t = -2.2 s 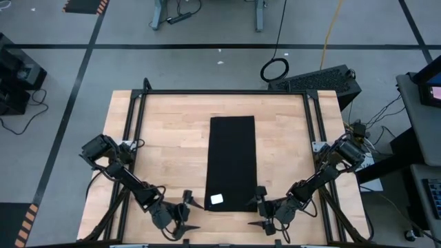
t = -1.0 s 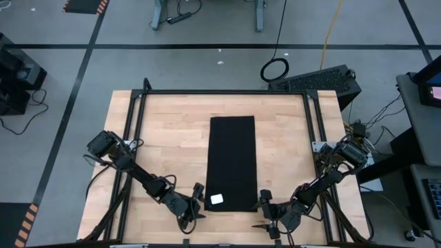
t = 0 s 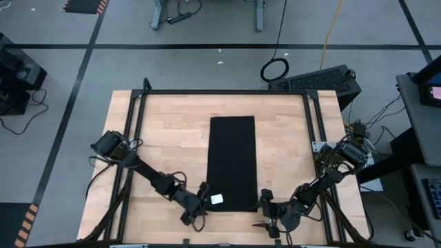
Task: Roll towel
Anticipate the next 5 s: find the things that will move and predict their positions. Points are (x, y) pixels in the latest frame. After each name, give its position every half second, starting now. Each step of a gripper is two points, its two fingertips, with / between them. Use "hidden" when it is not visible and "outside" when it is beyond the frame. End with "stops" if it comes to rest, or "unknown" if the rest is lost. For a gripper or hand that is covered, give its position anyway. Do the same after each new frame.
black towel: (232, 165) (232, 167) (233, 167) (233, 168) (234, 169) (238, 168) (241, 168) (241, 168) (242, 166) (243, 166) (243, 172)
robot's left gripper: (212, 204)/(207, 212) (209, 205)/(209, 205) (210, 207)/(210, 208) (211, 208)/(211, 208) (212, 208)/(212, 208) (211, 212)/(211, 212) (215, 198)/(215, 198) (225, 196)/(225, 196) (231, 188)/(231, 189) (230, 188)/(230, 189) (222, 199)/(222, 199)
robot's right gripper: (252, 224)/(250, 209) (254, 228)/(252, 213) (259, 221)/(256, 205) (255, 219)/(254, 205) (256, 214)/(256, 212) (257, 220)/(257, 220) (259, 214)/(259, 211) (266, 224)/(263, 208) (257, 225)/(255, 212) (256, 217)/(257, 207) (259, 218)/(259, 218)

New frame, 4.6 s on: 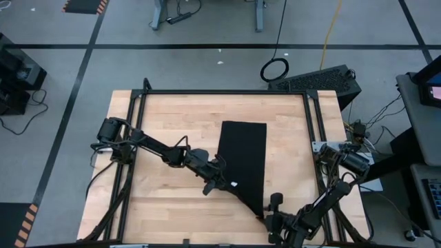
black towel: (243, 166) (243, 173) (242, 175) (242, 180) (244, 174) (244, 183) (243, 193) stops
robot's left gripper: (230, 188)/(230, 189) (219, 205)/(219, 206) (215, 210)/(215, 211) (212, 216)/(212, 217) (211, 207)/(211, 207) (209, 217)/(209, 218) (211, 213)/(211, 213) (211, 208)/(211, 211) (212, 207)/(208, 217) (211, 215)/(207, 226) (217, 214)/(211, 228)
robot's right gripper: (256, 217)/(257, 208) (259, 220)/(259, 219) (260, 224)/(260, 224) (259, 229)/(259, 229) (256, 228)/(256, 228) (257, 235)/(257, 235) (259, 234)/(259, 234) (259, 227)/(259, 227) (261, 226)/(261, 219) (264, 217)/(265, 210) (260, 235)/(259, 226)

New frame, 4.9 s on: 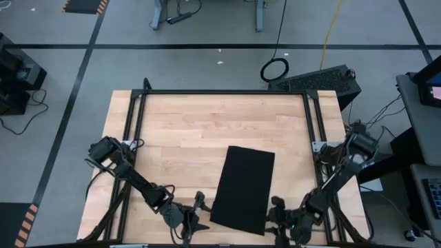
black towel: (244, 190) (242, 191) (240, 192) (238, 194) (235, 196) (232, 199) (234, 198) (235, 196) stops
robot's left gripper: (215, 214)/(210, 228) (222, 213)/(216, 223) (221, 211)/(219, 215) (215, 223)/(215, 224) (216, 210)/(216, 211) (206, 228)/(206, 228) (203, 225)/(203, 225) (208, 220)/(207, 220) (212, 213)/(212, 213) (211, 214)/(211, 214) (209, 221)/(208, 222)
robot's right gripper: (261, 230)/(261, 222) (260, 236)/(260, 223) (261, 229)/(261, 223) (262, 234)/(262, 234) (264, 234)/(264, 234) (257, 245)/(257, 245) (253, 236)/(253, 235) outside/(250, 235) (244, 244)/(245, 227) (246, 230)/(246, 227) (254, 226)/(254, 225)

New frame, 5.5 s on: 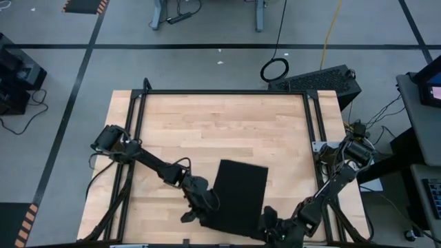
black towel: (237, 198) (238, 199) (244, 200) (246, 200) (246, 200) (247, 200) (245, 196) (245, 197) (245, 198) (245, 198) (244, 192)
robot's left gripper: (206, 225)/(206, 226) (212, 212)/(211, 212) (216, 203)/(215, 206) (217, 213)/(213, 220) (212, 208)/(208, 222) (216, 210)/(214, 218) (213, 218)/(212, 219) (206, 206)/(204, 215) (215, 214)/(213, 231) (219, 212)/(217, 227) (217, 204)/(217, 205)
robot's right gripper: (253, 238)/(253, 238) (255, 230)/(255, 230) (259, 232)/(259, 231) (258, 230)/(258, 229) (258, 230)/(258, 229) (257, 229)/(257, 228) (257, 225)/(257, 225) (258, 229)/(258, 229) (259, 230)/(259, 229) (258, 229)/(258, 229) (256, 215)/(256, 215)

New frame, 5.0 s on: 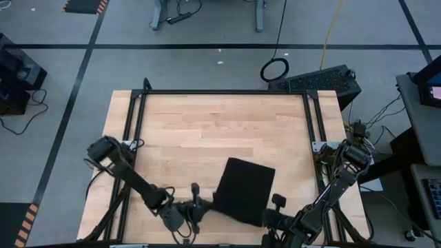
black towel: (244, 192) (242, 192) (241, 198) (250, 170) (254, 153) (245, 176) (247, 168) (244, 142) (220, 147) (214, 162) (212, 175)
robot's left gripper: (217, 204)/(217, 205) (207, 219)/(207, 219) (208, 225)/(208, 225) (224, 182)/(224, 183) (221, 174)/(221, 174) (210, 189)/(210, 189) (213, 169)/(213, 169) (219, 117)/(219, 117) (188, 147)/(188, 147) (186, 181)/(186, 181) (184, 192)/(184, 192)
robot's right gripper: (256, 215)/(256, 215) (254, 227)/(254, 227) (255, 239)/(255, 239) (270, 188)/(270, 188) (265, 187)/(265, 187) (253, 213)/(253, 213) (254, 198)/(254, 198) (257, 146)/(257, 146) (235, 169)/(235, 169) (236, 194)/(236, 194) (232, 208)/(232, 208)

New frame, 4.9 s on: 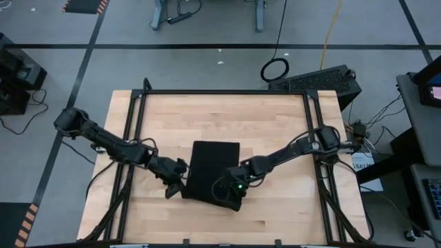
robot's left gripper: (185, 190)/(185, 190) (182, 194)/(182, 194) (183, 196)/(183, 197) (183, 196)/(183, 197) (183, 196)/(183, 196) (184, 195)/(184, 196) (183, 194)/(185, 197) (179, 191)/(181, 196) (184, 183)/(184, 190) (195, 195)/(191, 212) (200, 201)/(199, 215)
robot's right gripper: (233, 207)/(233, 207) (229, 206)/(229, 206) (230, 204)/(230, 203) (234, 200)/(235, 192) (229, 214)/(226, 205) (225, 204)/(223, 195) (224, 200)/(224, 189) (226, 201)/(227, 190) (228, 200)/(229, 189) (234, 212)/(234, 200) (232, 204)/(232, 194)

